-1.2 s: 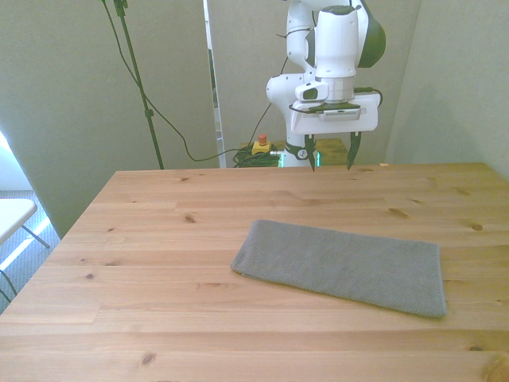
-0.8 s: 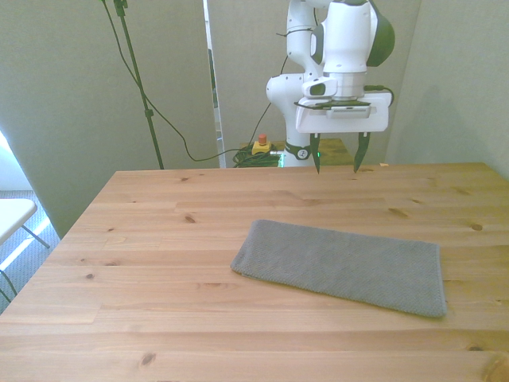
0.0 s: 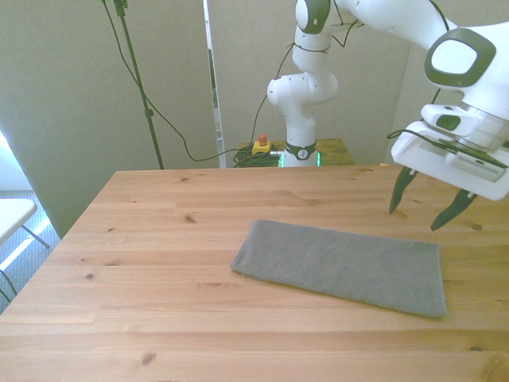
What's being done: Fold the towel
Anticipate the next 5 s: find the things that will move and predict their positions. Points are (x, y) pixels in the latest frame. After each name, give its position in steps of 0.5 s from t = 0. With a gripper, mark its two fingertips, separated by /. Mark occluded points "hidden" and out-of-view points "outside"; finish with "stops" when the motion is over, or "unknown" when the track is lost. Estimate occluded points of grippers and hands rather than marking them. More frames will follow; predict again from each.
grey towel: (343, 263) (343, 263) (343, 263) (343, 263) (343, 263) (342, 263) (339, 262) (334, 258) (331, 252) (314, 244) (287, 243)
gripper: (391, 207)/(430, 222) (425, 245)/(466, 262) (440, 253)/(478, 271) (424, 252)/(457, 273) (412, 248)/(441, 271) (403, 245)/(432, 269) (391, 244)/(414, 262) (392, 240)/(406, 249) (392, 224)/(393, 224) (339, 191)/(339, 191) (270, 190)/(270, 190)

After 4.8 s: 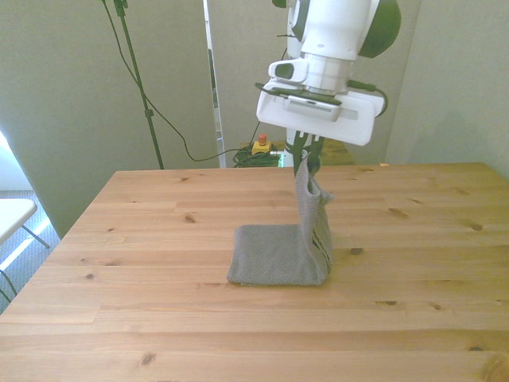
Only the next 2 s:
grey towel: (291, 241) (282, 245) (273, 249) (263, 253) (261, 253)
gripper: (298, 180)/(298, 180) (243, 210)/(243, 210) (241, 223)/(241, 223) (234, 208)/(240, 210) (266, 169)/(285, 170)

